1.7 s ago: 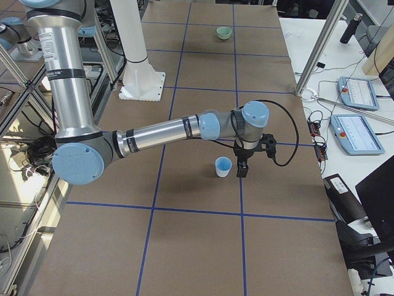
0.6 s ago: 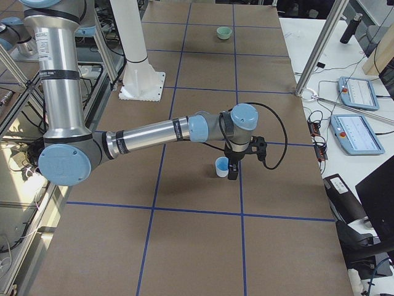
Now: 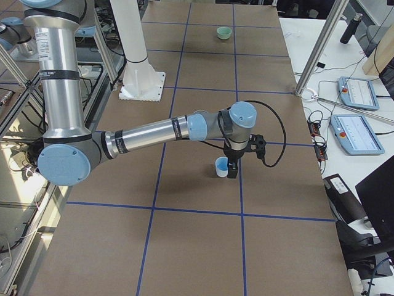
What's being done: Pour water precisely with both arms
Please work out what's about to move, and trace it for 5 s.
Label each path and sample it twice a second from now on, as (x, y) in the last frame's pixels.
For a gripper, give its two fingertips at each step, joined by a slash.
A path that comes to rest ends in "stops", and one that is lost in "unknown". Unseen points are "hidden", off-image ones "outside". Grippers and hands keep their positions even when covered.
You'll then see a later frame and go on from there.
pale green bowl: (224, 33) (224, 33) (224, 33) (224, 33) (224, 33) (224, 34) (225, 35) (228, 41) (222, 60) (218, 77) (215, 81)
robot's left gripper: outside outside (223, 6)/(222, 11) (223, 19)/(222, 24) (223, 26)/(222, 31) (223, 28)/(222, 32) (223, 33)/(223, 33) (226, 38)/(226, 38) (221, 56)/(221, 56) (216, 74)/(216, 75) (213, 78)/(213, 78)
robot's right gripper: (229, 157)/(230, 176) (229, 157)/(231, 176) (228, 159)/(231, 178) (227, 160)/(231, 179) (226, 160)/(230, 179) (226, 160)/(229, 179) (225, 160)/(228, 180) (224, 161)/(227, 180) (223, 163)/(226, 182) stops

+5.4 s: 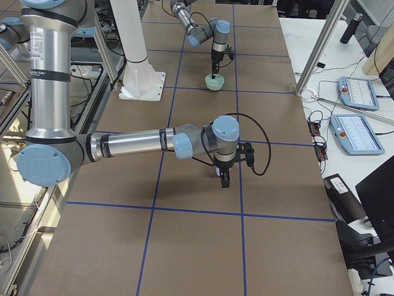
robot's left gripper: (212, 79)/(212, 80) (212, 81)/(212, 81) (210, 82)/(210, 82) (211, 79)/(212, 82) (216, 65)/(218, 70) (214, 52)/(216, 57) (215, 50)/(217, 54) stops
robot's right gripper: (222, 166)/(224, 185) (222, 166)/(224, 185) (222, 166)/(224, 185) (222, 165)/(224, 185) (217, 163)/(222, 181) (210, 163)/(218, 180) (205, 172)/(215, 188) (205, 170)/(217, 184) (207, 168)/(218, 181) (209, 165)/(220, 178) (213, 164)/(224, 177)

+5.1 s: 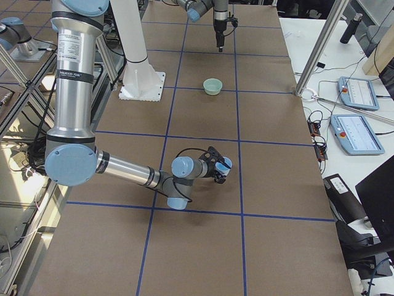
light blue cup: (223, 166) (223, 166) (224, 166) (225, 163) (231, 148) (229, 122) (226, 94) (218, 83) (214, 81) (212, 82) (211, 83)
robot's left gripper: (218, 49)/(220, 53) (218, 49)/(220, 53) (218, 49)/(220, 53) (218, 48)/(220, 53) (219, 47)/(221, 52) (222, 43)/(224, 48) (227, 39)/(228, 45) (230, 38)/(230, 43) stops
robot's right gripper: (214, 164)/(225, 177) (216, 161)/(227, 174) (218, 162)/(229, 175) (220, 162)/(228, 172) (226, 146)/(234, 155) (231, 116)/(238, 124) (222, 92)/(229, 98) (213, 83)/(220, 87) (210, 82)/(217, 84) (207, 84)/(215, 85) (207, 86)/(215, 86)

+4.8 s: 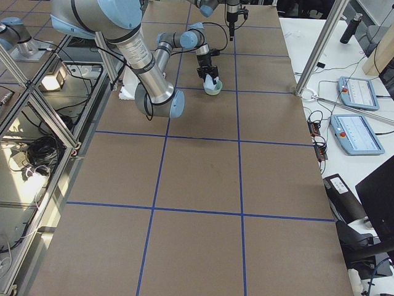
light blue cup: (211, 83) (211, 84) (210, 84) (209, 84) (209, 85) (208, 86) (208, 88) (214, 110) (220, 133) (225, 152) (227, 161)
robot's right gripper: (207, 85)/(215, 85) (207, 88)/(216, 87) (207, 88)/(215, 85) (205, 89)/(214, 86) (205, 88)/(213, 85) (205, 86)/(212, 85) (206, 86)/(211, 90) (214, 103)/(218, 110) (219, 126)/(222, 136) (222, 151)/(224, 163) (226, 158)/(229, 170)

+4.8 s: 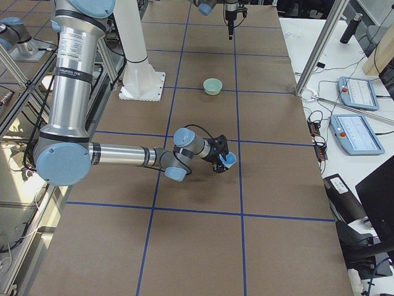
robot's left gripper: (229, 35)/(230, 41) (229, 35)/(230, 41) (229, 35)/(230, 41) (229, 35)/(229, 41) (229, 35)/(229, 41) (229, 35)/(230, 41) (229, 35)/(229, 40) (224, 41)/(225, 47) (215, 57)/(215, 63) (212, 70)/(213, 78) (212, 77)/(212, 83)
robot's right gripper: (224, 157)/(226, 169) (230, 161)/(232, 173) (227, 160)/(229, 172) (224, 160)/(227, 171) (221, 157)/(226, 172) (212, 161)/(217, 177) (204, 161)/(209, 178) (207, 166)/(212, 184) (218, 175)/(225, 193) (230, 182)/(240, 201) (233, 183)/(243, 202)

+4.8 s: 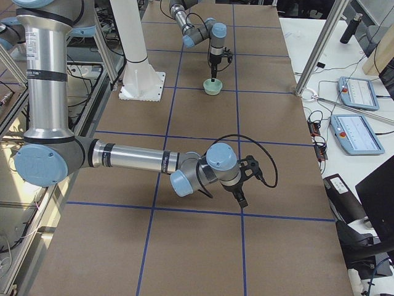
pale green bowl: (212, 86) (213, 86) (214, 86) (216, 67) (218, 50) (218, 43) (217, 36) stops
robot's left gripper: (212, 75)/(212, 82) (211, 79)/(211, 84) (212, 81)/(212, 81) (219, 65)/(219, 65) (218, 42)/(218, 42) (219, 28)/(219, 29) (218, 28)/(218, 28) (220, 24)/(217, 28) (227, 10)/(225, 14) (228, 0)/(226, 5) outside/(225, 4)
robot's right gripper: (233, 183)/(243, 202) (233, 183)/(243, 202) (233, 182)/(242, 201) (234, 181)/(243, 201) (235, 179)/(244, 198) (234, 177)/(244, 196) (234, 176)/(243, 195) (233, 168)/(242, 187) (229, 166)/(237, 185) (227, 169)/(233, 189) (224, 169)/(230, 188)

